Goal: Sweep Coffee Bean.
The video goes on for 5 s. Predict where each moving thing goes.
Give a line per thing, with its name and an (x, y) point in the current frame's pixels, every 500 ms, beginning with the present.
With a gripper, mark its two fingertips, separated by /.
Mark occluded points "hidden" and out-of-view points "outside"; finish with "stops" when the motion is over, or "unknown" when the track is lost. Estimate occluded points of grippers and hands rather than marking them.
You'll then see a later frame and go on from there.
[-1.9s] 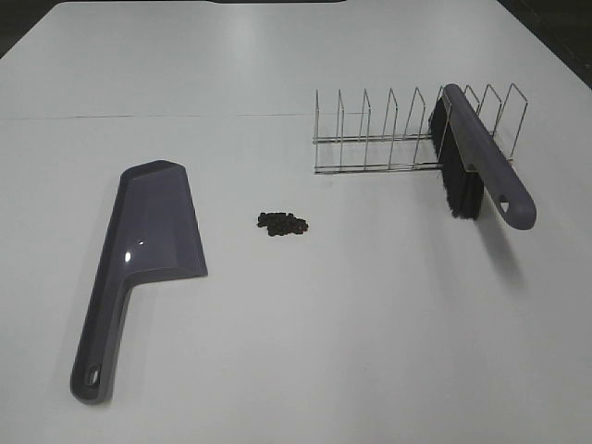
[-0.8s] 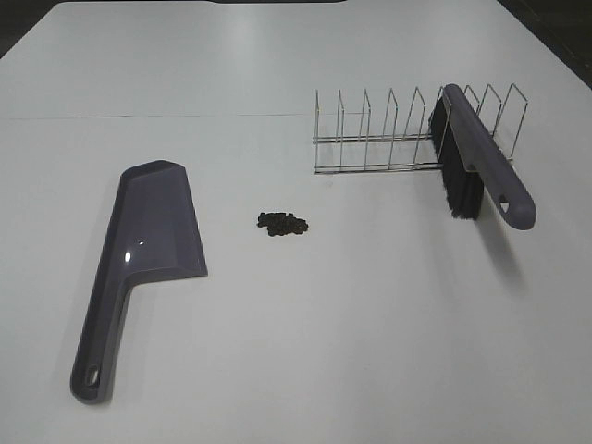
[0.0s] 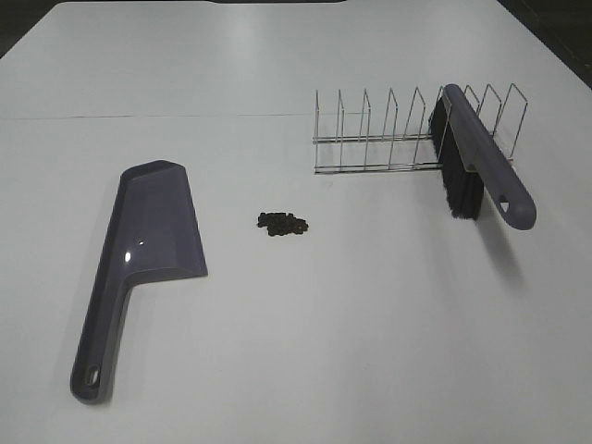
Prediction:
left gripper: outside outside outside outside outside (7, 247)/(60, 243) (41, 282)/(117, 277) (62, 306)/(143, 301) (69, 310)/(145, 305) (68, 313)/(143, 310) (65, 315)/(137, 314)

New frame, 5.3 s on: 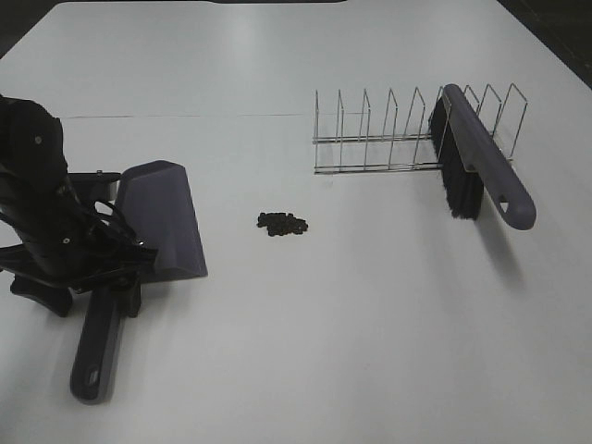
purple hand brush with black bristles: (476, 159) (476, 159) (476, 159) (476, 159) (476, 159) (476, 159) (476, 159) (476, 159) (478, 159) (491, 140) (521, 80)
left gripper: (65, 315)/(132, 316) (62, 305)/(106, 313) (60, 295)/(84, 309) (60, 291)/(84, 306) (60, 288)/(84, 302) (61, 287)/(85, 301) (63, 288)/(88, 302) (63, 289)/(88, 302) (63, 289)/(88, 302) (63, 289)/(88, 302) (61, 281)/(86, 295)
right gripper: outside outside outside outside outside outside (450, 99)/(511, 100) (446, 134)/(503, 132) (447, 162)/(495, 158) (470, 142)/(500, 137) (499, 81)/(532, 74)

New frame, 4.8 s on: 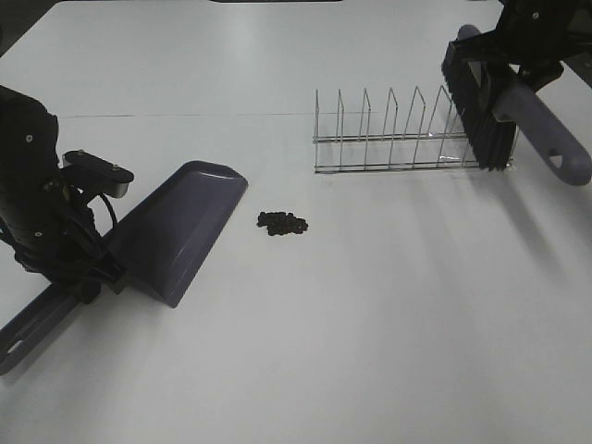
dark purple dustpan: (139, 253) (139, 236) (155, 231) (172, 228) (185, 227) (185, 235) (187, 237) (188, 236) (172, 252) (156, 269) (161, 274)
purple hand brush with black bristles: (508, 105) (541, 41) (495, 97) (444, 162) (383, 213) (297, 229) (265, 241) (240, 191) (288, 180) (335, 178) (302, 246)
dark coffee beans: (282, 224) (282, 224) (282, 224) (282, 224) (281, 224) (276, 226) hidden (202, 245) (190, 257) (179, 269) (182, 272)
left gripper: (63, 289)/(88, 302) (59, 270)/(83, 283) (74, 261)/(97, 275) (91, 253)/(112, 268) (105, 251)/(125, 267) (112, 262)/(134, 279) (116, 265)/(138, 281) (117, 264)/(139, 279) (96, 282)/(119, 299) (76, 301)/(101, 320) (87, 312)/(114, 328)
right gripper: (487, 109)/(518, 103) (519, 38)/(553, 30) (472, 98)/(502, 88) (420, 167)/(446, 156) (358, 222)/(381, 210) (273, 238)/(298, 226) (240, 244)/(266, 233) (220, 198)/(247, 189) (266, 189)/(294, 178) (312, 187)/(340, 175) (282, 244)/(312, 236)

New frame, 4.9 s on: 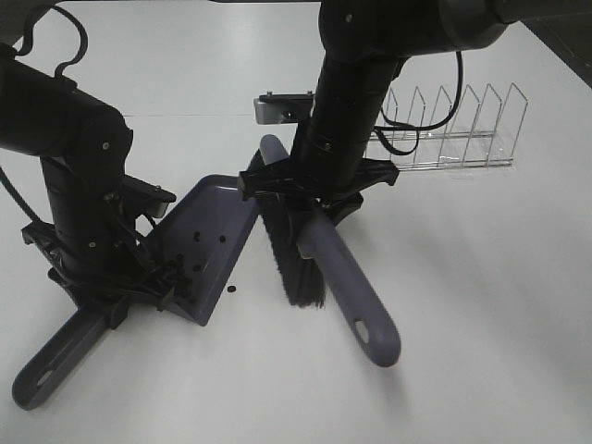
dark purple dustpan: (161, 274) (161, 274) (162, 274) (139, 251) (130, 242) (128, 238) stops
purple hand brush with black bristles: (313, 247) (234, 238) (230, 149) (291, 97) (421, 116) (475, 206) (519, 222) (511, 218) (487, 206) (480, 178) (474, 150)
dark coffee beans: (182, 272) (181, 275) (177, 270) (154, 248) (140, 236) (140, 233) stops
left gripper: (87, 312)/(114, 328) (87, 312)/(114, 328) (88, 314)/(116, 330) (70, 300)/(99, 310) (65, 296)/(95, 303) (66, 293)/(97, 300) (66, 293)/(96, 299) stops
right gripper: (292, 245)/(323, 237) (214, 234)/(244, 231) (212, 148)/(244, 145) (270, 95)/(305, 87) (392, 117)/(424, 103) (455, 214)/(486, 200) (498, 229)/(534, 221) (488, 223)/(523, 217) (462, 209)/(493, 204) (458, 182)/(488, 177) (455, 154)/(483, 150)

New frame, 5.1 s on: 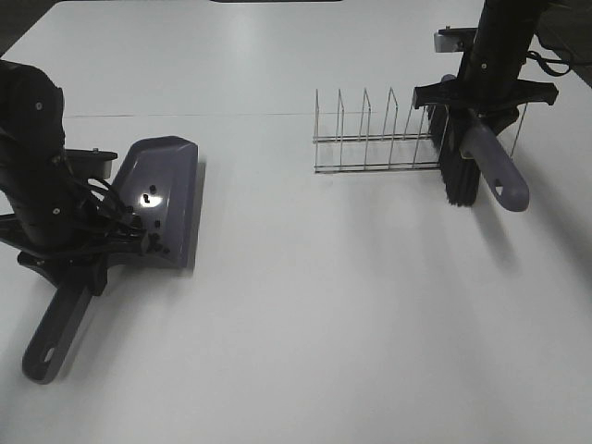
dark purple dustpan: (129, 234) (129, 234) (134, 239) (141, 239) (148, 233) stops
purple hand brush with black bristles: (473, 146) (477, 151) (482, 156) stops
dark coffee beans: (141, 230) (141, 230) (145, 236) (150, 237) (155, 231) stops
left gripper: (67, 290)/(97, 295) (67, 290)/(97, 295) (74, 294)/(105, 300) (85, 291)/(117, 297) (97, 282)/(129, 288) (80, 255)/(122, 258) (44, 216)/(101, 216) (7, 177)/(80, 173) outside outside outside
right gripper: (454, 151)/(482, 146) (440, 143)/(492, 136) (430, 85)/(504, 86) (464, 72)/(534, 77) (525, 105)/(575, 109) outside outside outside outside outside outside

